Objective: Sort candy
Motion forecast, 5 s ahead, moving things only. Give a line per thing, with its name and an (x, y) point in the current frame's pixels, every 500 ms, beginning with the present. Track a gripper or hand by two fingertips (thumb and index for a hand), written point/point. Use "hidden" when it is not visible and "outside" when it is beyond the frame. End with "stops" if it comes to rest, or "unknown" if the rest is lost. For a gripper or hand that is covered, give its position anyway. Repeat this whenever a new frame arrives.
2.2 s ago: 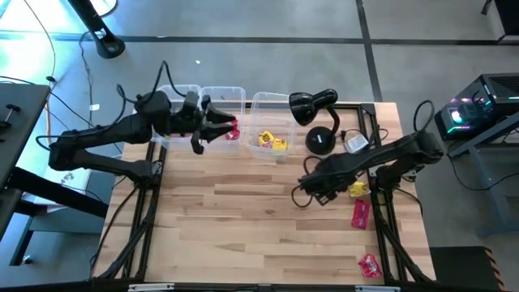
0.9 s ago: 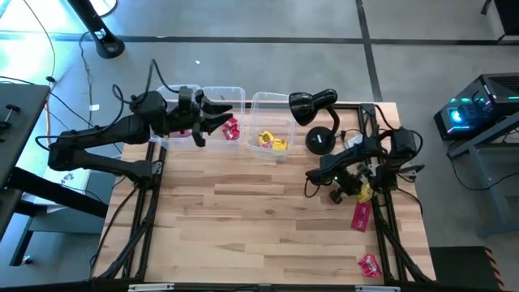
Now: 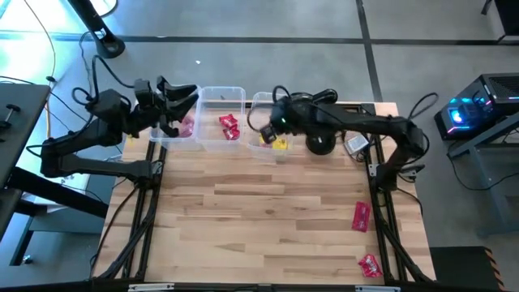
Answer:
pink candy packet: (361, 217) (361, 217) (361, 217) (354, 219) (347, 221) (336, 218) hidden (260, 146) (209, 106) (198, 102) hidden
robot's left gripper: (196, 87)/(198, 95) (195, 89)/(196, 97) (196, 89)/(197, 97) (196, 89)/(197, 97) (196, 89)/(197, 97) (196, 89)/(197, 97) (195, 89)/(195, 96) (197, 88)/(197, 95) (180, 84)/(175, 92) (164, 80)/(156, 88) (166, 80)/(157, 87)
robot's right gripper: (271, 122)/(272, 122) (272, 137)/(281, 129) (317, 191)/(325, 180) (356, 223)/(368, 218) (348, 233)/(360, 230) (323, 217)/(326, 217) (304, 211)/(304, 211) (259, 142)/(259, 142) (206, 120)/(206, 120) (190, 112)/(190, 112) (182, 121)/(186, 119)

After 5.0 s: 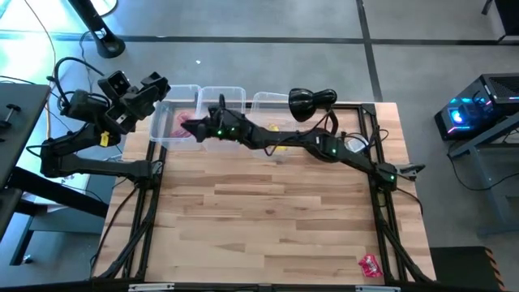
pink candy packet: hidden (225, 135) (225, 135) (225, 135) (225, 135) (226, 136) (227, 136) (228, 137) (225, 125) (197, 103) (187, 120)
human hand: outside outside outside (298, 277)/(310, 270) (297, 274)/(310, 268) (297, 271)/(311, 266) (297, 270)/(311, 265) (297, 269)/(311, 264) (299, 267)/(313, 262) outside outside
robot's left gripper: (166, 80)/(157, 87) (166, 81)/(157, 89) (198, 100)/(196, 108) (230, 112)/(235, 116) (215, 120)/(220, 125) (223, 127)/(224, 133) (220, 137)/(220, 143) (221, 142)/(221, 142) (218, 129)/(218, 129) (185, 96)/(185, 96) (177, 111)/(180, 111)
robot's right gripper: (182, 121)/(186, 119) (195, 109)/(203, 104) (225, 87)/(235, 80) (259, 57)/(269, 49) (265, 70)/(273, 61) (265, 70)/(273, 62) (266, 69)/(274, 61) (266, 69)/(274, 60) (267, 68)/(275, 59) (268, 62)/(277, 54) (269, 64)/(277, 56)

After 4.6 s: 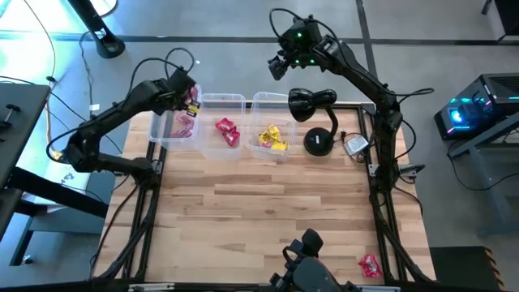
pink candy packet: (191, 98) (186, 126) stops
red wrapped candy: (370, 265) (370, 265) (370, 265) (370, 265) (370, 265) (370, 265) (370, 265) (369, 265) (360, 261) (315, 208) (258, 136)
robot's left gripper: (179, 99)/(179, 99) (177, 109)/(181, 110) (198, 56)/(204, 60) (227, 72)/(229, 77) (227, 65)/(228, 71) (227, 67)/(228, 73) (227, 70)/(228, 76) (227, 72)/(228, 77) (222, 59)/(223, 65) (198, 40)/(199, 48) (192, 43)/(193, 51)
robot's right gripper: (268, 62)/(277, 54) (269, 64)/(277, 56) (265, 77)/(269, 68) (286, 170)/(288, 159) (335, 239)/(344, 230) (363, 257)/(372, 248) (365, 264)/(375, 256) (366, 265)/(375, 259) (363, 261)/(363, 261) (320, 207)/(320, 207) (264, 130)/(264, 130)

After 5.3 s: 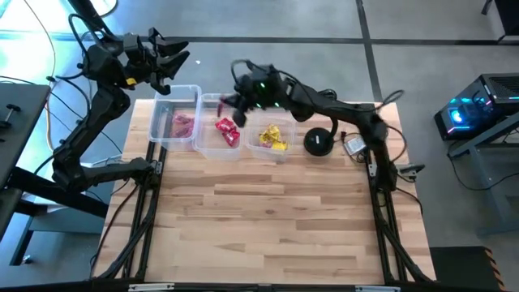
red wrapped candy: (221, 107) (226, 115) (232, 124) (232, 124) (232, 124) (232, 124) (233, 124) (235, 125) stops
robot's left gripper: (187, 43)/(188, 52) (187, 45)/(188, 54) (190, 55)/(191, 63) (226, 93)/(226, 93) (214, 124)/(214, 124) (210, 124)/(210, 124) (214, 149)/(214, 149) (213, 155)/(213, 155) (215, 161)/(215, 161) stops
robot's right gripper: (226, 102)/(226, 102) (227, 110)/(227, 110) (221, 93)/(225, 87) (261, 77)/(262, 75) (282, 85)/(282, 85) (272, 90)/(272, 90) (273, 99)/(273, 99) (284, 115)/(284, 115) (299, 117)/(299, 117) (296, 147)/(296, 147) (306, 162)/(306, 162)

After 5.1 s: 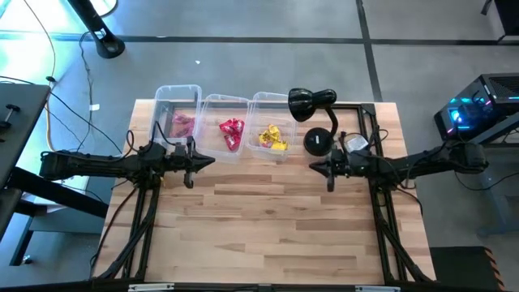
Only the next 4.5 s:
robot's left gripper: (215, 160)/(215, 160) (211, 160)/(211, 160) (195, 150)/(195, 150) stops
robot's right gripper: (308, 165)/(308, 165) (321, 177)/(321, 177) (326, 161)/(326, 161) stops

